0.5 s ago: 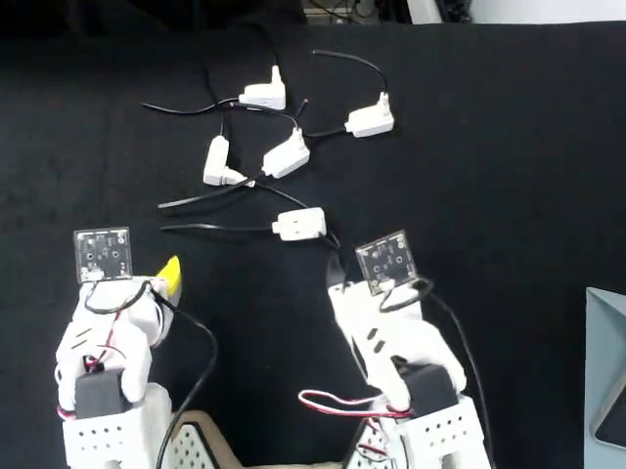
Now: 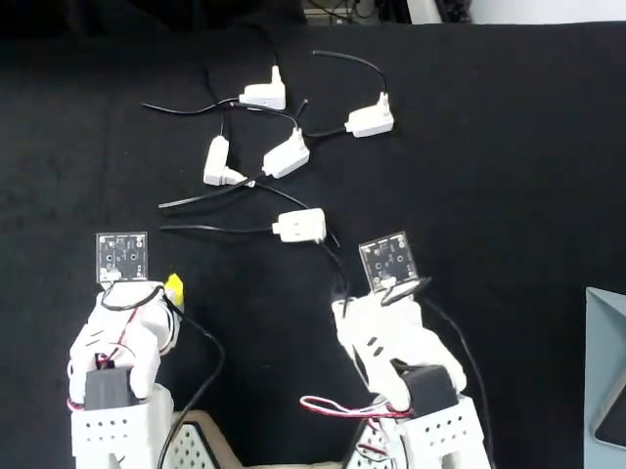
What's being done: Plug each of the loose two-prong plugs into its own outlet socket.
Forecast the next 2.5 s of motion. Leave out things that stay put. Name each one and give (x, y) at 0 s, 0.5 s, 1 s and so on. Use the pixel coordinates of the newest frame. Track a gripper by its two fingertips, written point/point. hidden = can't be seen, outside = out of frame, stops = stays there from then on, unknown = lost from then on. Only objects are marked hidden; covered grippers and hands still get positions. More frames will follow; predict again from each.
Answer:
left gripper: (174, 274)/(167, 282) (175, 285)/(167, 292) (174, 296)/(165, 301) (167, 307)/(160, 309) (165, 311)/(159, 313) (164, 316)/(158, 317)
right gripper: (336, 275)/(344, 275) (348, 288)/(357, 288) (358, 301)/(367, 300) (360, 309)/(369, 308) stops

